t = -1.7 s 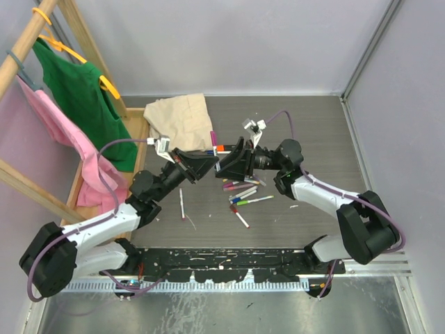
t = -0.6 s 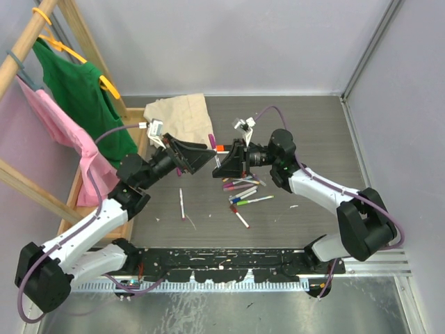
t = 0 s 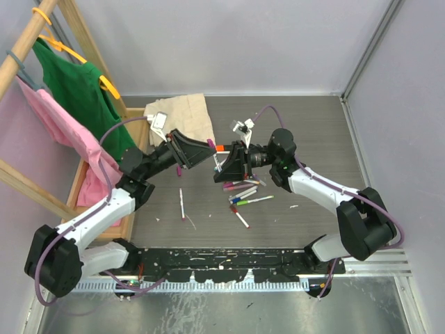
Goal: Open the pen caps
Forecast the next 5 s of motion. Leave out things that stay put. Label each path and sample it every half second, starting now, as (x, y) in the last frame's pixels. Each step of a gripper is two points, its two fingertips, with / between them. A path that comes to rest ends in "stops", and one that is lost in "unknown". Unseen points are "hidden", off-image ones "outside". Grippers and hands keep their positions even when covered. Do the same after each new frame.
white marker with magenta tip: (218, 163) (216, 166) (215, 169) (215, 172) (213, 170) (209, 162) (209, 171) (210, 178) (212, 175) stops
magenta pen cap: (211, 145) (209, 148) (207, 150) (207, 153) (206, 151) (202, 145) (191, 146) (181, 147) hidden hidden hidden
robot's left gripper: (214, 146)/(215, 148) (216, 144)/(216, 144) (207, 144)/(208, 144) (212, 151)/(213, 152) (210, 150)/(210, 151) (203, 140)/(204, 140) (180, 111)/(181, 111) (181, 149)/(182, 148) (185, 170)/(186, 170) stops
robot's right gripper: (214, 180)/(213, 178) (213, 181)/(212, 178) (212, 176)/(211, 171) (212, 173)/(212, 168) (210, 173)/(210, 172) (206, 163)/(206, 162) (203, 183)/(203, 182) (208, 180)/(208, 179) (210, 177)/(211, 176) stops

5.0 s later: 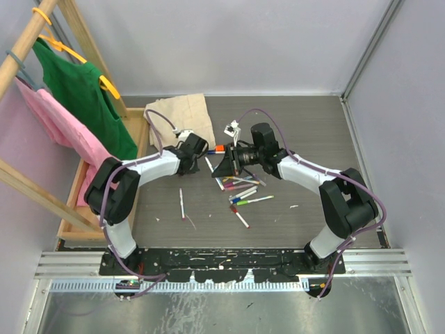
white marker with magenta tip: (214, 173) (214, 173) (215, 173) (212, 177) (197, 195) (196, 198) (180, 203) (174, 205) (168, 207) (169, 207) (172, 206)
pink shirt: (75, 143) (76, 144) (77, 145) (77, 147) (70, 154) (72, 151) (76, 145) (78, 144) (80, 143) (83, 139) (83, 139)
robot's left gripper: (188, 170)/(189, 170) (186, 170)/(190, 170) (185, 167)/(191, 167) (171, 172)/(187, 170) (166, 173)/(183, 173) (161, 179)/(177, 179) (161, 181)/(178, 181) (161, 183)/(177, 182) (160, 201)/(161, 201) (160, 206)/(161, 206) (167, 206)/(168, 206)
robot's right gripper: (212, 175)/(213, 175) (213, 175)/(213, 174) (213, 174)/(213, 174) (212, 177)/(212, 176) (195, 197)/(196, 196) (194, 199)/(197, 199) (192, 197)/(197, 197) (193, 196)/(198, 196) (201, 186)/(204, 184) (211, 163)/(213, 159) (213, 161)/(215, 157)

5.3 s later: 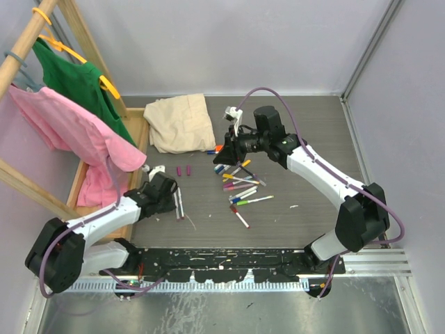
short white marker with red tip: (241, 219) (241, 219) (241, 219) (241, 219) (242, 218) (243, 217) (243, 210) (242, 202) (241, 197) stops
red pen cap: (234, 209) (234, 209) hidden hidden hidden hidden hidden hidden (230, 188) stops
pink shirt: (83, 139) (83, 143) (80, 147) (78, 149) (77, 149) (77, 149) (79, 148) (81, 147) (83, 144) (85, 139) (85, 140)
robot's left gripper: (170, 205)/(172, 205) (168, 198)/(176, 196) (174, 191)/(192, 191) (172, 187)/(189, 188) (170, 187)/(186, 188) (169, 187)/(185, 188) (168, 187)/(185, 188) (179, 189)/(193, 191) (202, 180)/(210, 187) (220, 178)/(227, 186) (234, 183)/(236, 186)
robot's right gripper: (214, 161)/(216, 157) (219, 160)/(225, 146) (225, 176)/(229, 161) (235, 209)/(238, 194) (237, 218)/(239, 207) (238, 217)/(239, 210) (239, 214)/(239, 213) (238, 201)/(238, 200) (238, 191)/(238, 191) stops

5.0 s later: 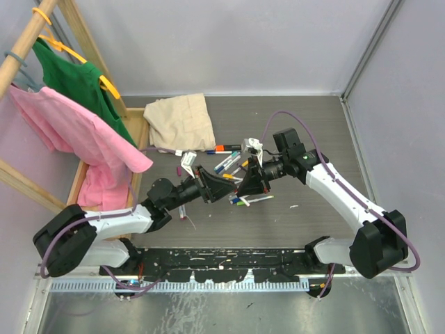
short white marker with red tip: (241, 198) (243, 196) (243, 188) (242, 187) (242, 185) (242, 184) (242, 184) (242, 185) (241, 185) (240, 186) (232, 191)
red pen cap: (233, 188) (234, 186) (232, 180) (220, 175) (208, 170) (199, 170) (195, 172) stops
pink shirt: (85, 140) (84, 140) (83, 141) (82, 141) (81, 140) (82, 137) (82, 130) (81, 128) (80, 128) (80, 129) (77, 134)
robot's left gripper: (235, 183)/(236, 186) (236, 182)/(236, 183) (233, 175)/(233, 176) (204, 139)/(205, 139) (196, 140)/(197, 140) (198, 168)/(199, 168) (194, 170)/(196, 170) (194, 171)/(196, 171) (193, 171)/(197, 171) (192, 171)/(198, 171) (189, 167)/(198, 166)

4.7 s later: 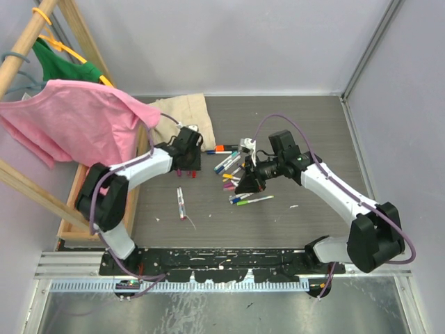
short white marker with red tip: (239, 186) (226, 194) (211, 198) (197, 200) (188, 203) stops
pink shirt: (80, 129) (75, 140) (73, 147) (76, 149) (77, 149) (79, 148) stops
robot's left gripper: (193, 167)/(199, 167) (181, 173)/(195, 174) (167, 180)/(183, 180) (160, 185)/(176, 186) (161, 188)/(177, 188) (163, 192)/(179, 192) (168, 196)/(187, 194) (172, 194)/(191, 192) stops
robot's right gripper: (235, 192)/(235, 190) (223, 200)/(223, 199) (208, 199)/(209, 199) (197, 199)/(201, 199) (194, 196)/(198, 195) (198, 190)/(202, 189) (230, 145)/(240, 133) (243, 161)/(252, 147) (247, 167)/(252, 160) (245, 170)/(249, 165) (246, 173)/(248, 171)

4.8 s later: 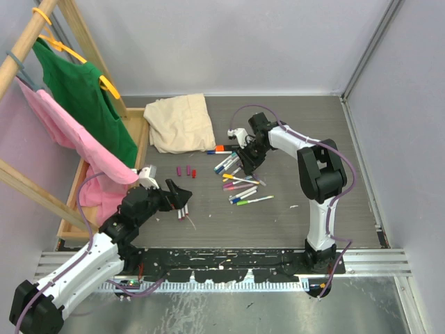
dark purple pen with clear cap: (253, 175) (253, 173) (250, 168) (240, 159) (233, 160) (235, 156) (236, 157) (235, 157) (234, 158) (229, 160) (220, 168)
robot's left gripper: (172, 193)/(190, 192) (172, 193)/(190, 192) (175, 192)/(192, 191) (193, 182)/(204, 182) (218, 177)/(227, 177) (239, 170)/(243, 169) (242, 168)/(244, 169) (246, 168)/(247, 169) (249, 169)/(249, 169) (242, 174)/(242, 175) (225, 182)/(226, 182)
robot's right gripper: (246, 174)/(248, 170) (246, 173)/(248, 171) (245, 165)/(247, 164) (232, 157)/(232, 156) (228, 153)/(228, 153) (229, 152)/(229, 151) (229, 152)/(229, 152) (229, 153)/(229, 153) (229, 153)/(228, 153) (229, 156)/(229, 156) (237, 143)/(239, 137)

